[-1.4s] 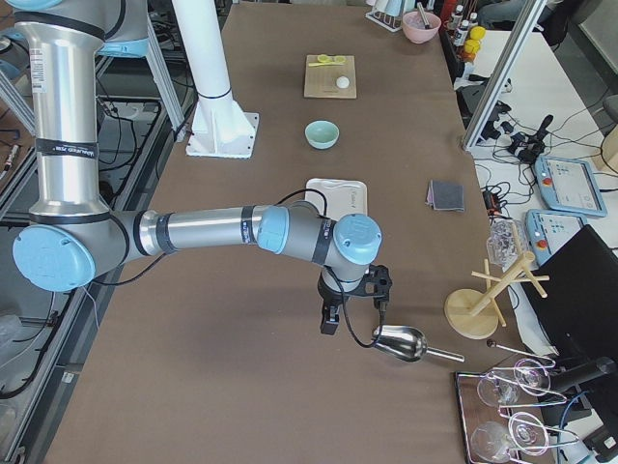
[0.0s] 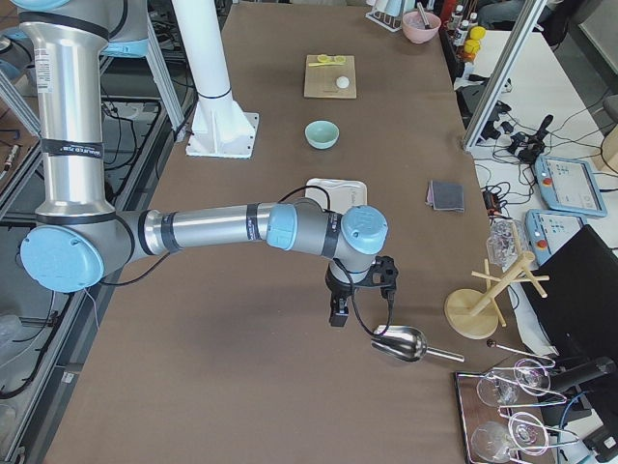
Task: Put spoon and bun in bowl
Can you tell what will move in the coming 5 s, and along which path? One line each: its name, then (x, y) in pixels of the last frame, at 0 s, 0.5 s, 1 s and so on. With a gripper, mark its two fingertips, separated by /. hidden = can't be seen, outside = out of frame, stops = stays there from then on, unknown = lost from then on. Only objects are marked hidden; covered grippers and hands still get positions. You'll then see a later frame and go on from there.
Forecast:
robot's left gripper: outside outside outside outside/(359, 2) (372, 7)/(367, 15) (378, 15)/(374, 23) (379, 17)/(374, 24) stops
robot's right gripper: (334, 286)/(333, 320) (334, 285)/(333, 319) (338, 277)/(340, 310) (351, 242)/(360, 271) (357, 197)/(365, 221) (356, 177)/(360, 199) (350, 173)/(352, 193) (350, 177)/(351, 194) (348, 182)/(348, 191) stops

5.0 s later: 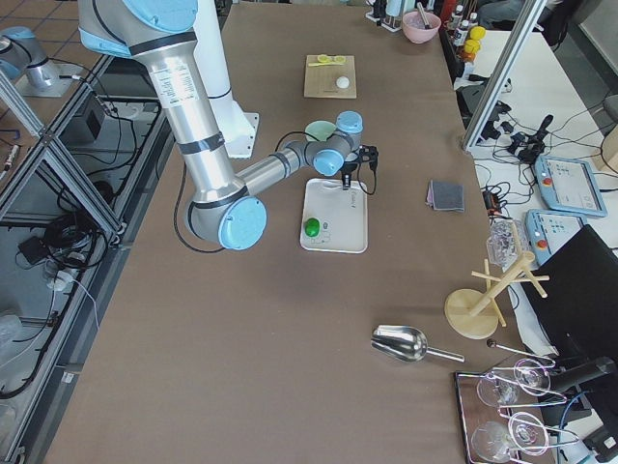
white spoon: (335, 186) (341, 172) (348, 158) (346, 139) (340, 128) (337, 122) (330, 124) (321, 130) (325, 136) stops
white round bun: (343, 82) (343, 82) (343, 82) (343, 82) hidden hidden hidden (356, 72) hidden hidden hidden
robot's left gripper: (383, 18)/(378, 26) (384, 24)/(380, 31) (368, 54)/(365, 60) (350, 71)/(346, 79) (342, 80)/(338, 86) (345, 76)/(344, 78) (354, 70)/(354, 71) (356, 71)/(356, 71) (350, 78)/(350, 78) (333, 103)/(333, 103) (326, 119)/(326, 119)
robot's right gripper: (345, 184)/(345, 189) (351, 176)/(351, 180) (358, 160)/(358, 163) (355, 138)/(354, 142) (349, 128)/(348, 132) (347, 122)/(347, 125) (337, 122)/(337, 126) (329, 129)/(329, 132) (335, 121)/(335, 136) (357, 120)/(357, 140) (365, 131)/(366, 153)

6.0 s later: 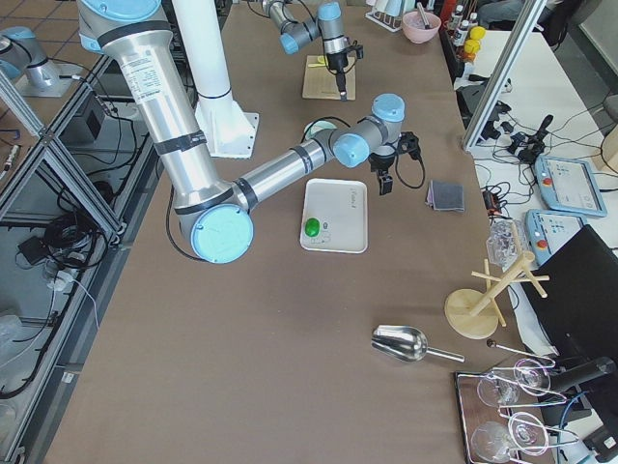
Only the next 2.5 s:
robot's left gripper: (343, 95)/(343, 101) (372, 52)/(370, 64) (377, 3)/(375, 14) outside outside outside
robot's right gripper: (373, 172)/(381, 193) (379, 204)/(388, 227) (385, 227)/(388, 256) (385, 267)/(393, 300) (368, 289)/(373, 323) (364, 286)/(368, 320)

